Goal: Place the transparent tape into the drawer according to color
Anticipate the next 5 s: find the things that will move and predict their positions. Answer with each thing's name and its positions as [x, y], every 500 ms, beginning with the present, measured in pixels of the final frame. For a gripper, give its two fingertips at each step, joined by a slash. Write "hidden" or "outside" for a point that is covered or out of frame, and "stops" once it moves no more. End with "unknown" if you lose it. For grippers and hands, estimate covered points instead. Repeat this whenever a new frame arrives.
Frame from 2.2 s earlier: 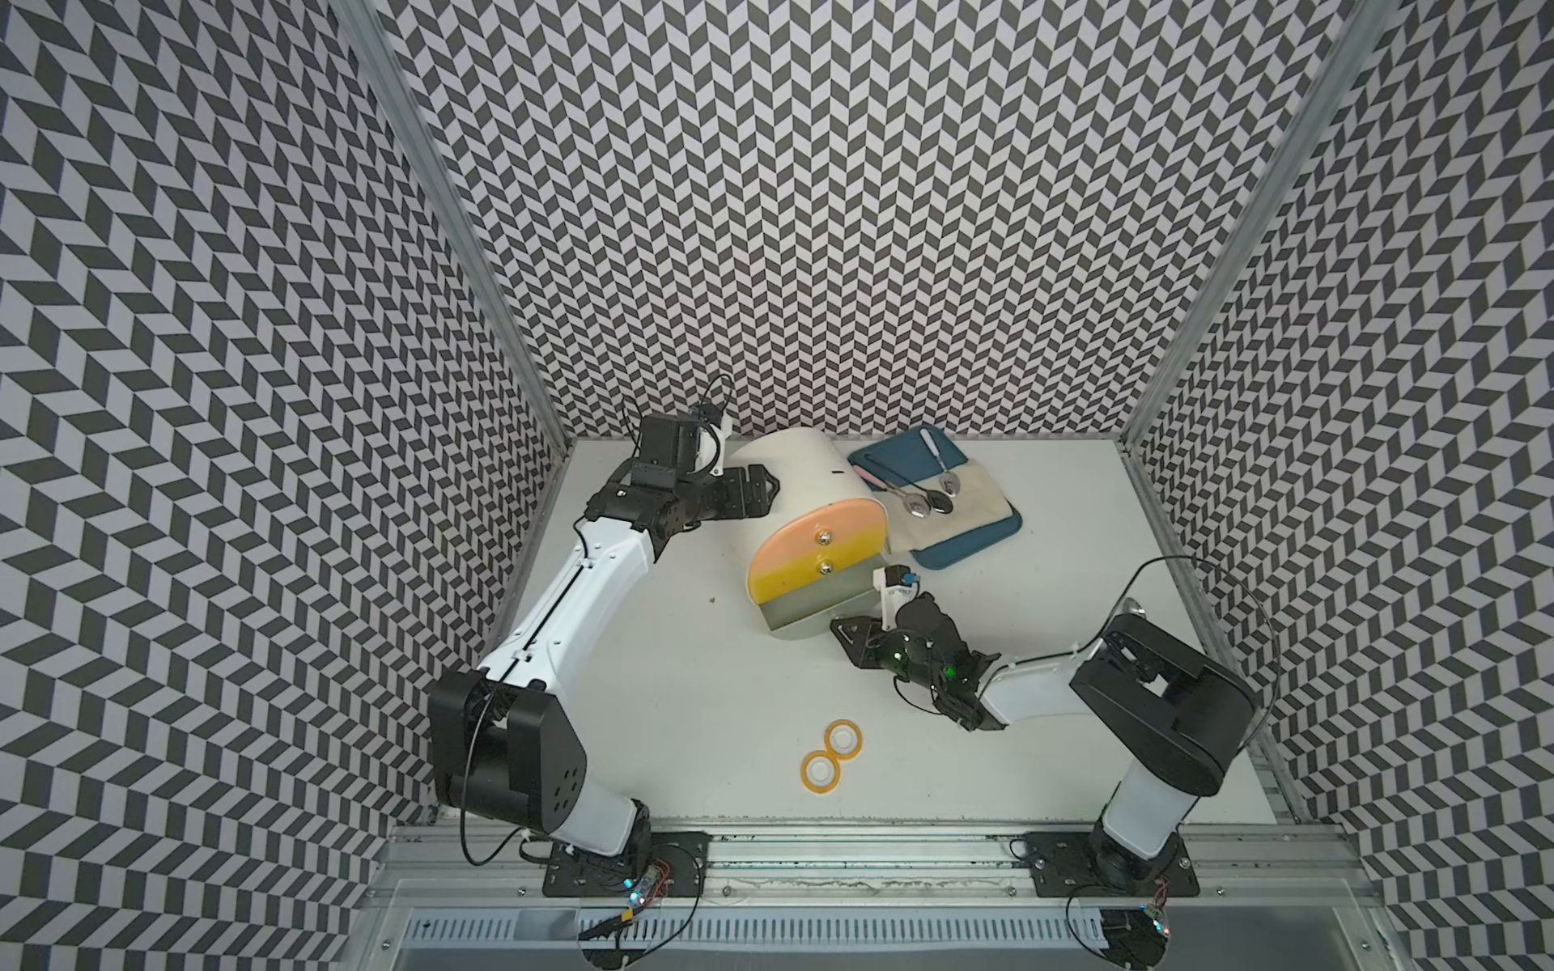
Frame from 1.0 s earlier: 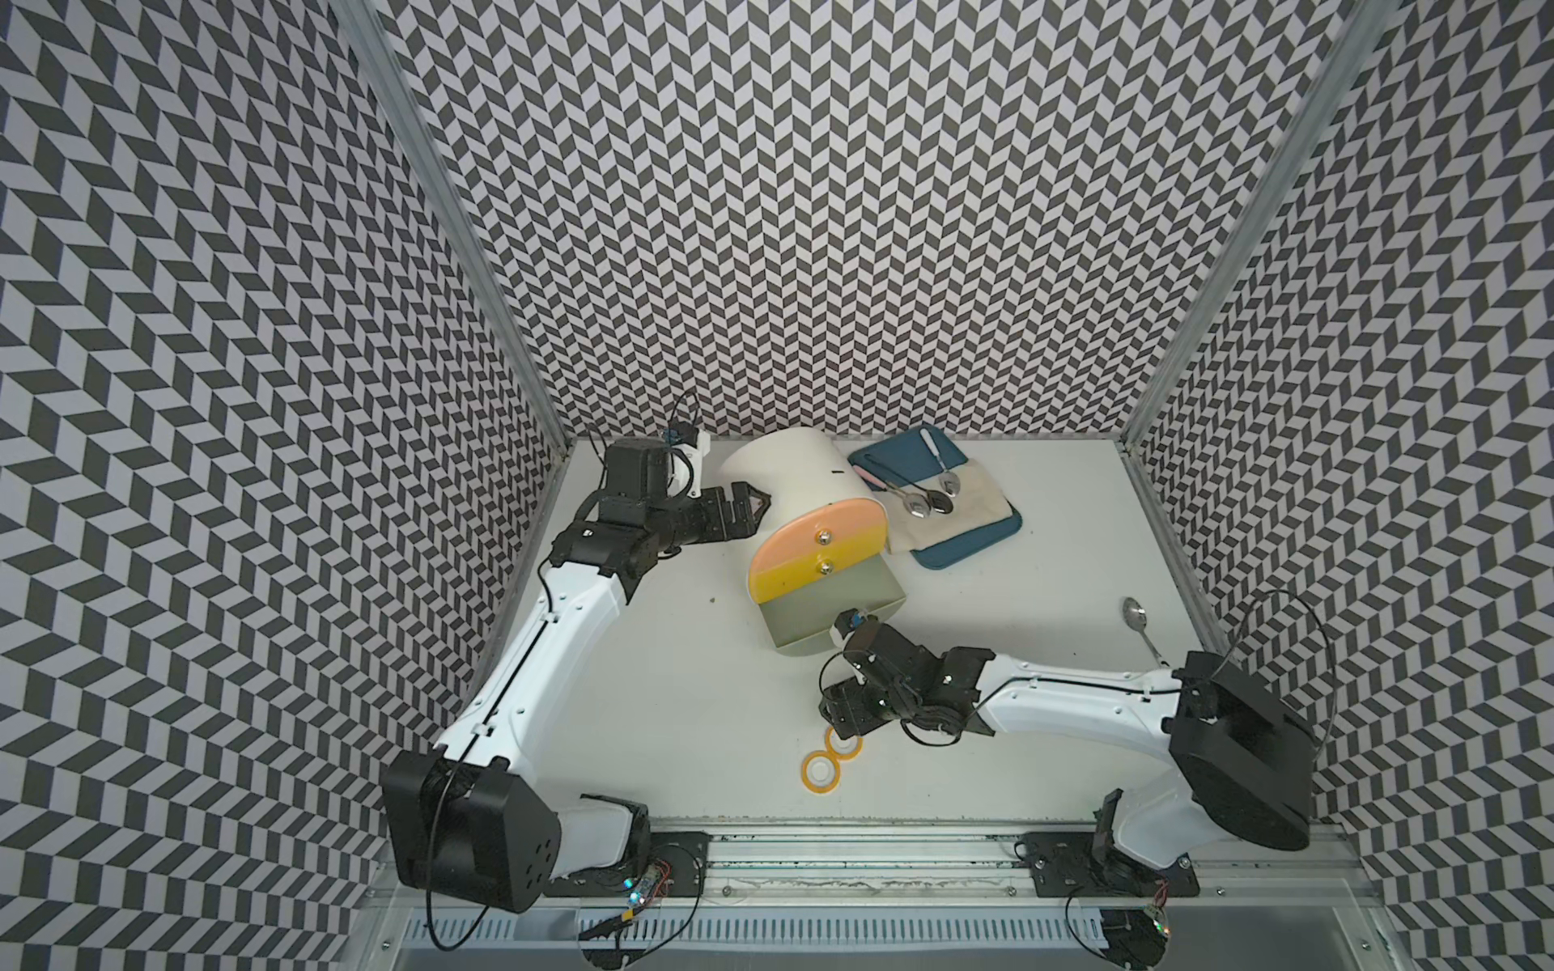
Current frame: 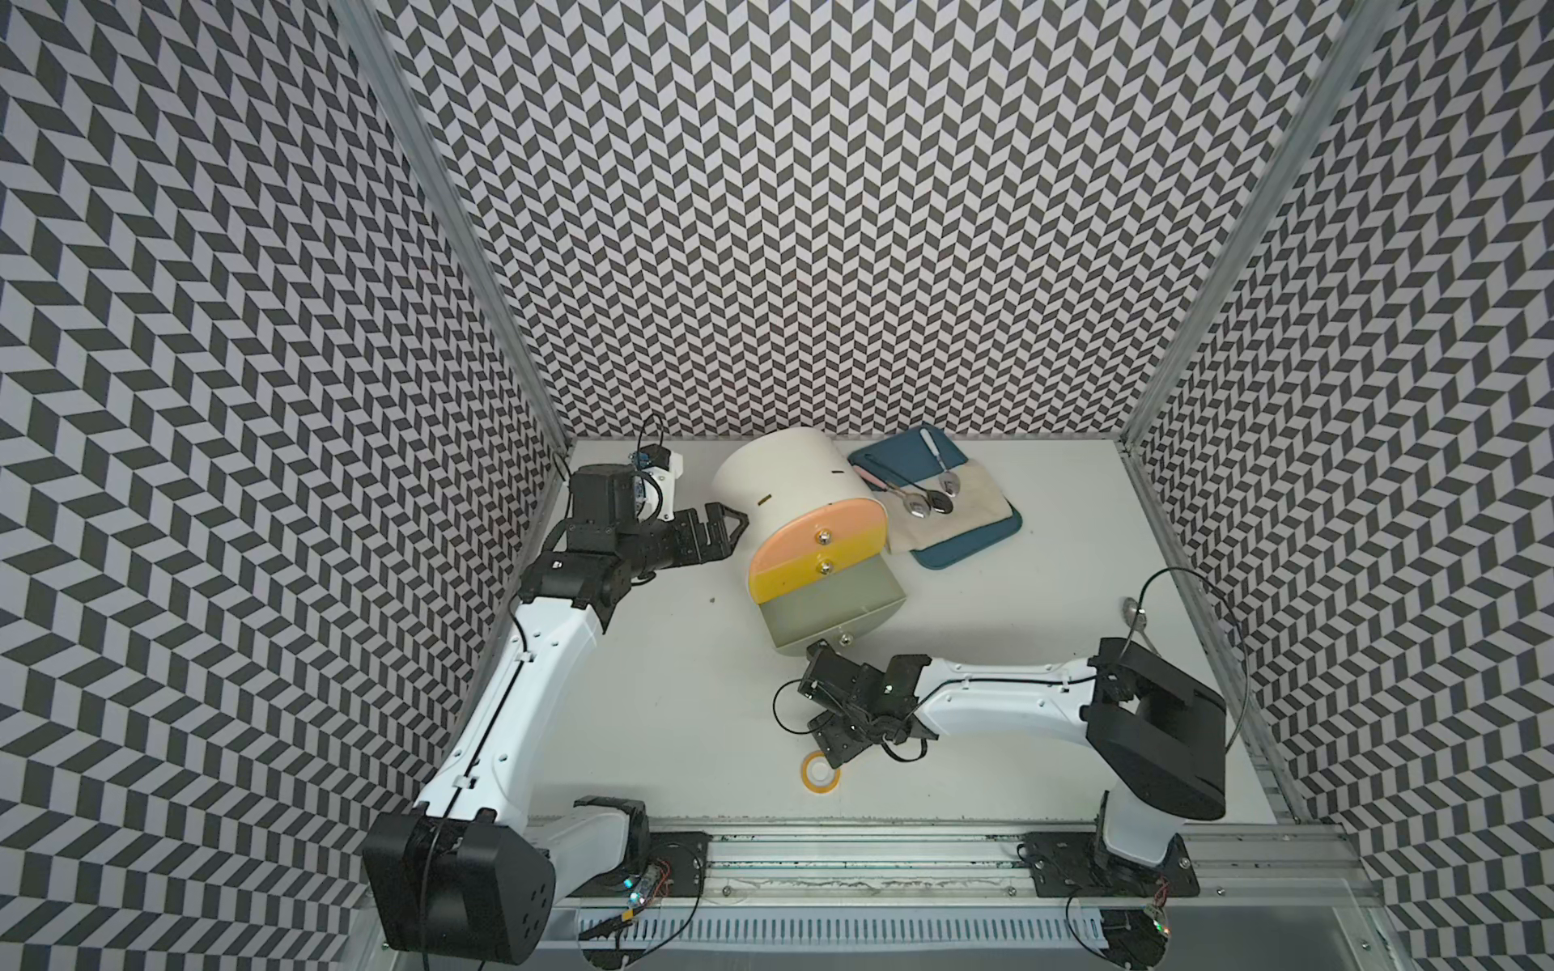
robot's left gripper: [694, 528]/[746, 519] [694, 528]/[746, 519] [695, 529]/[747, 520] [696, 529]/[747, 520] [696, 529]/[747, 520] [690, 543]/[741, 535] [689, 569]/[740, 561] [688, 578]/[739, 570] [687, 591]/[739, 582] [691, 620]/[741, 610] [698, 636]/[747, 627]
robot's right gripper: [822, 742]/[863, 714] [835, 752]/[877, 722] [839, 759]/[876, 729] [839, 757]/[869, 730] [841, 755]/[866, 732] [841, 754]/[867, 730] [849, 750]/[875, 728] [845, 730]/[872, 709] [839, 688]/[867, 669] [842, 612]/[871, 599] [851, 580]/[880, 571]

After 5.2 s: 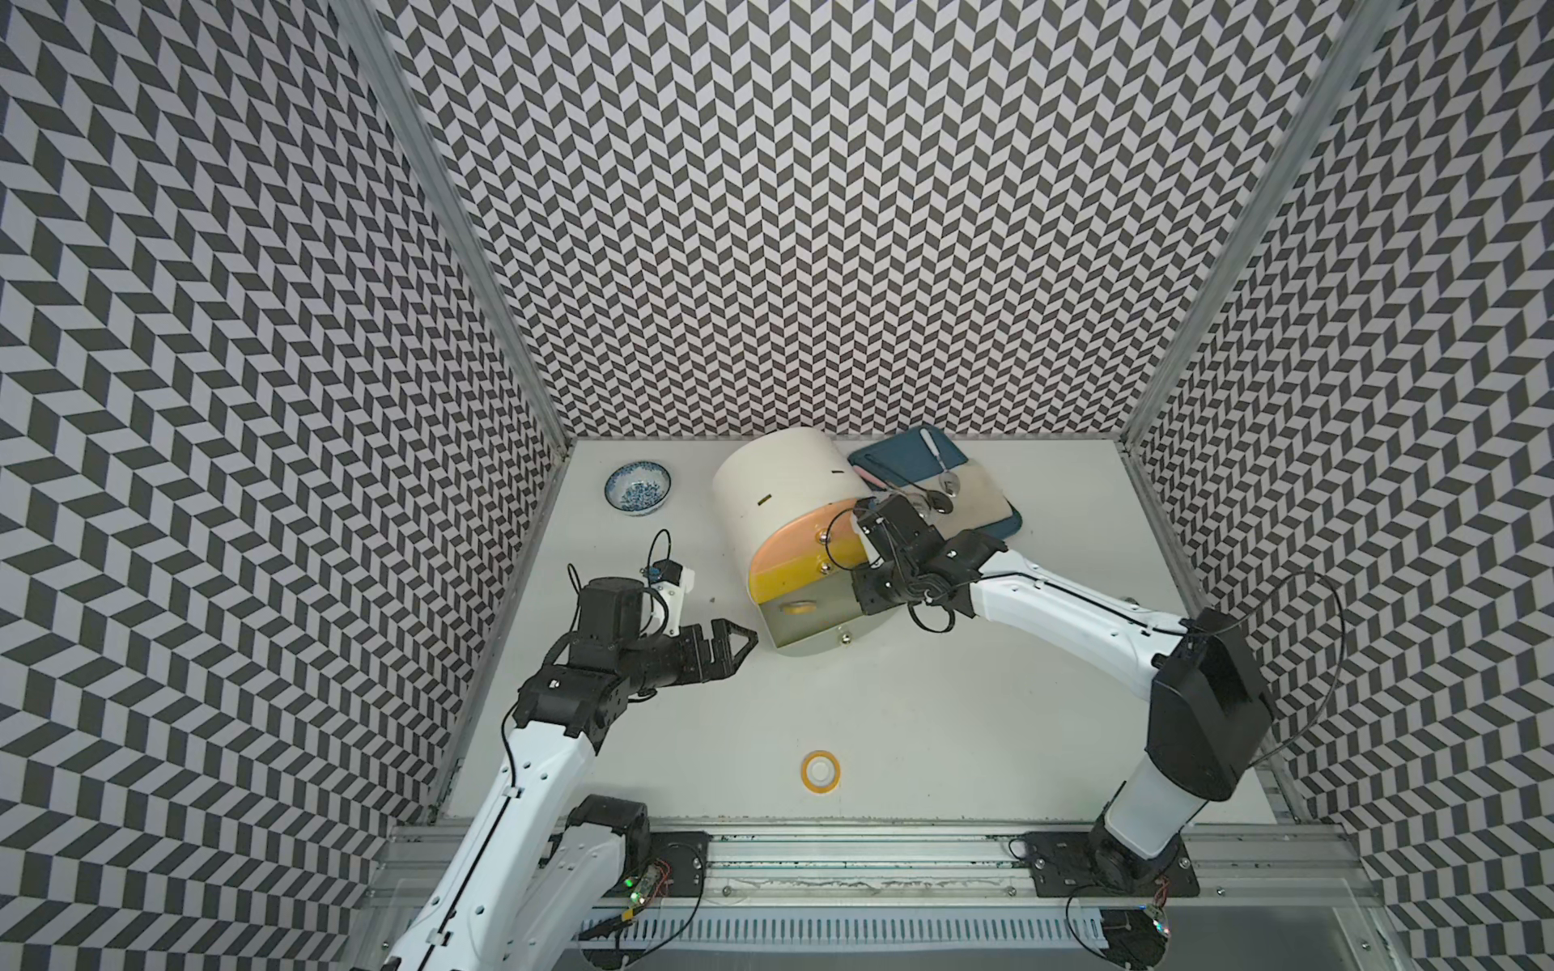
robot's left gripper: [707, 646]/[756, 638] [736, 681]/[790, 680] [778, 729]/[835, 748] [796, 750]/[848, 777] [799, 761]/[846, 788] [803, 765]/[847, 792] [810, 769]/[843, 789] [812, 754]/[844, 774] [823, 681]/[858, 696] [807, 595]/[842, 605] [785, 596]/[823, 606]
robot's right gripper: [855, 587]/[872, 582] [853, 602]/[897, 587] [883, 648]/[937, 631] [894, 660]/[946, 645] [896, 662]/[948, 648] [898, 662]/[949, 650] [898, 663]/[948, 651] [900, 663]/[950, 652] [904, 656]/[954, 647] stops

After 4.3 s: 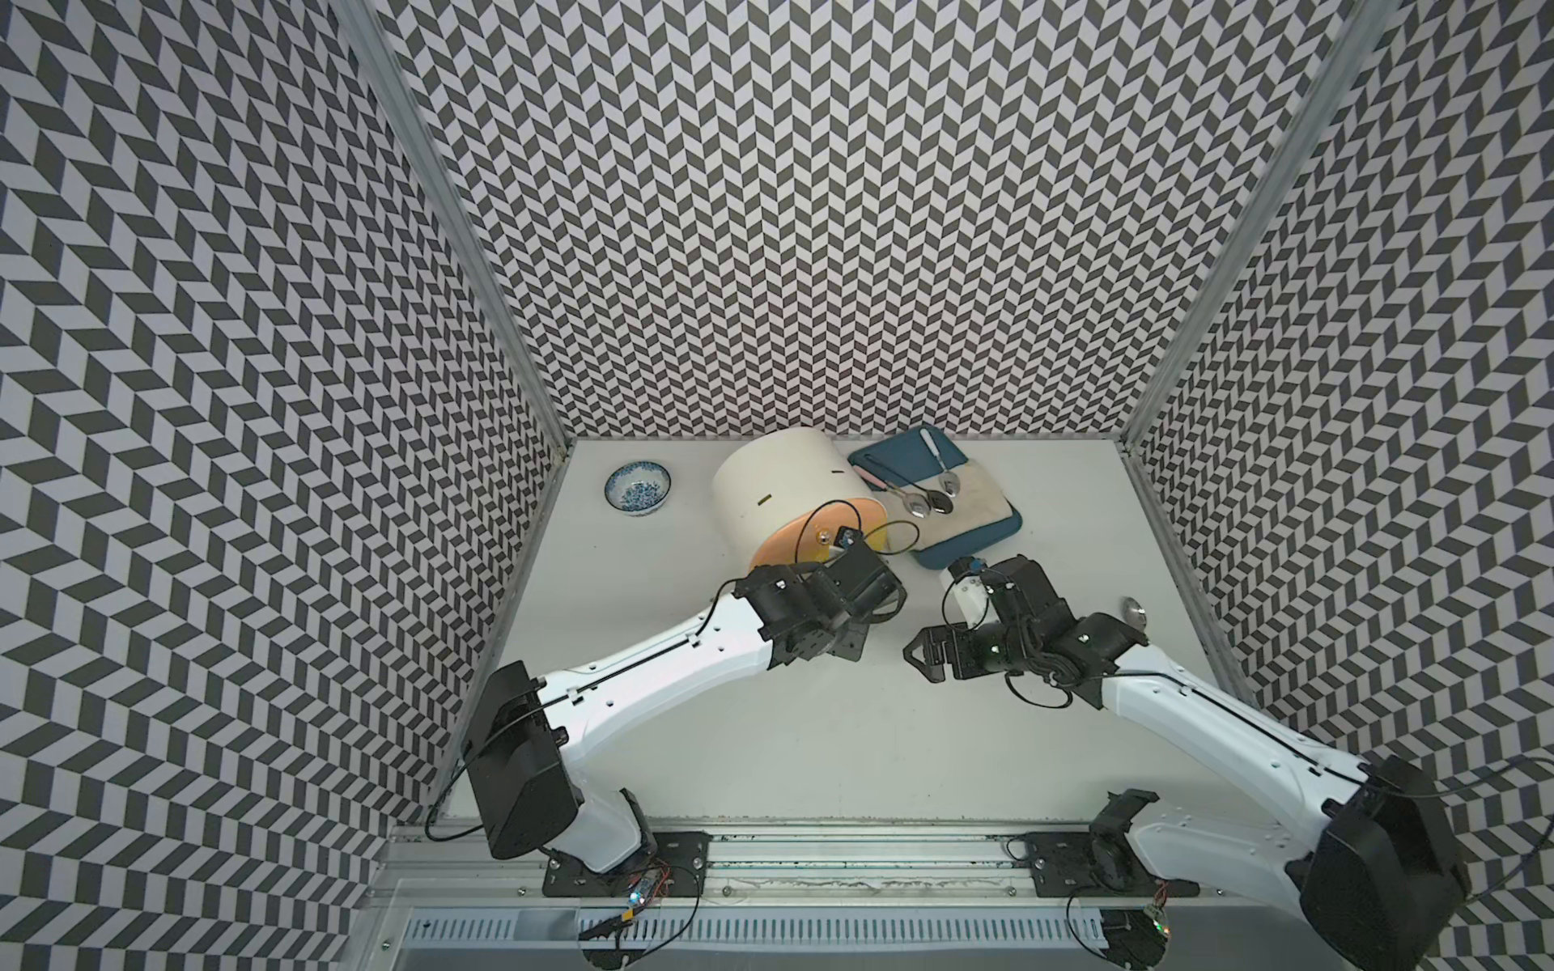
robot's left gripper: [817, 613]/[853, 624] [793, 593]/[828, 603] [778, 591]/[830, 605] [756, 554]/[826, 560] [733, 485]/[795, 480] [731, 490]/[790, 487] [737, 499]/[795, 498] [739, 499]/[797, 499] [740, 499]/[798, 500] [740, 499]/[798, 501] [722, 500]/[781, 499]
robot's right gripper: [905, 654]/[956, 645] [908, 650]/[958, 642] [906, 652]/[955, 644] [890, 657]/[932, 646] [856, 654]/[886, 643] [842, 631]/[864, 625] [827, 610]/[845, 604] [814, 601]/[830, 595] [811, 592]/[825, 587] [813, 589]/[828, 585] [818, 603]/[871, 585]

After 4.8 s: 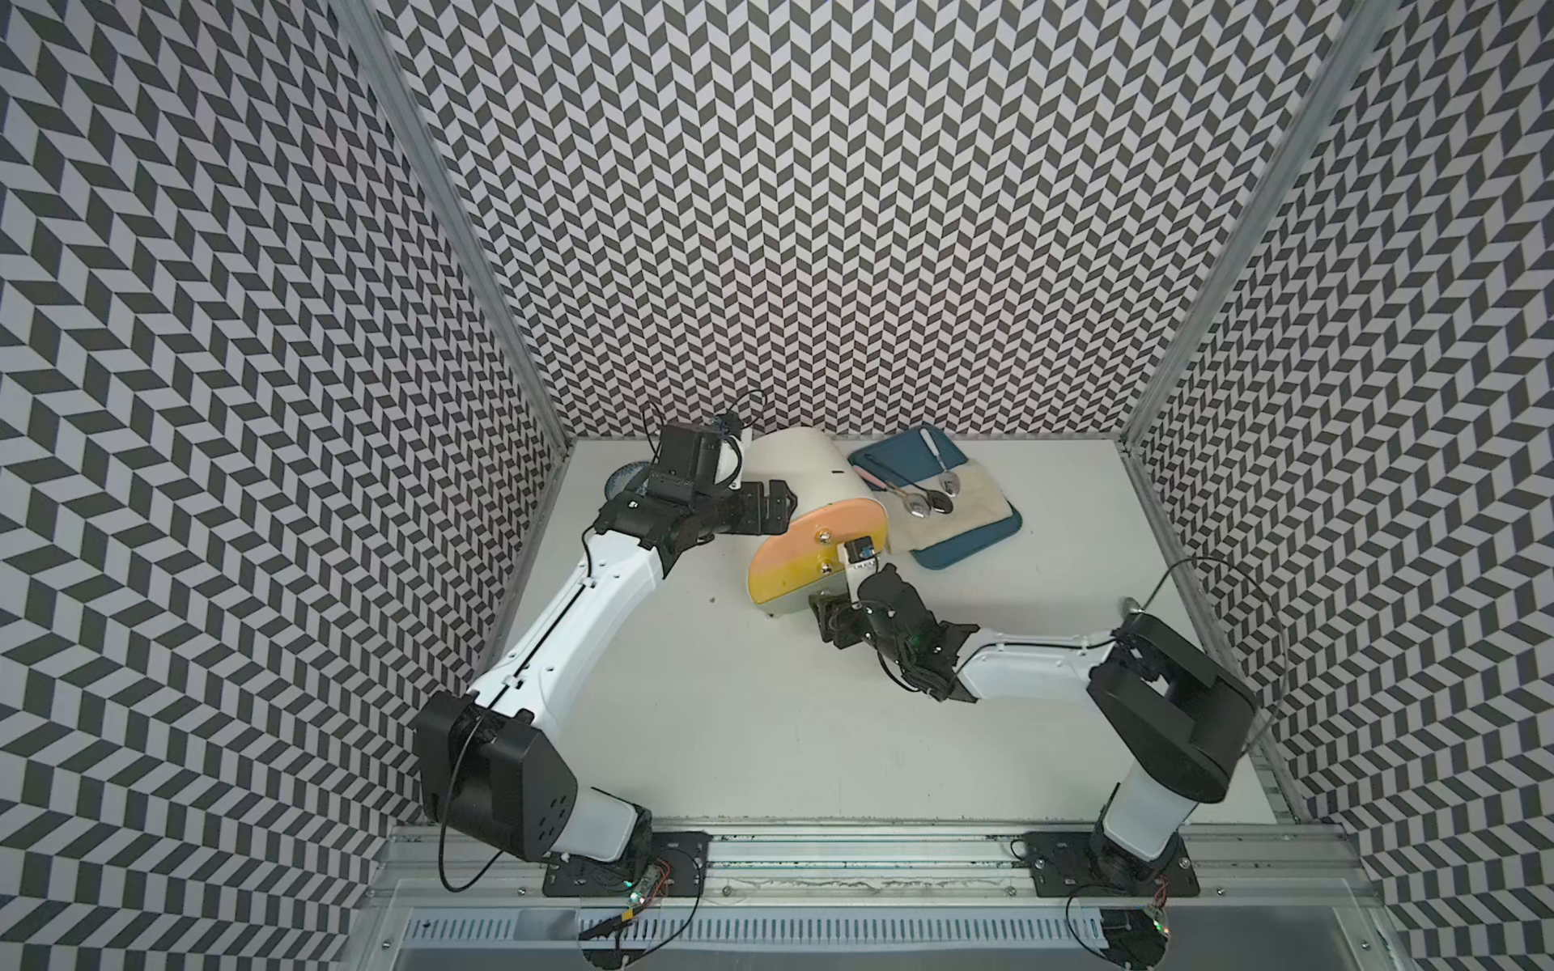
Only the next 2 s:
robot's left gripper: [737, 500]/[796, 501] [673, 507]/[735, 503] [631, 552]/[694, 548] [604, 553]/[667, 546] [630, 561]/[689, 562]
robot's right gripper: [810, 598]/[847, 587] [848, 600]/[902, 581] [1011, 547]/[1078, 558] [1034, 556]/[1101, 568] [1039, 553]/[1104, 565]

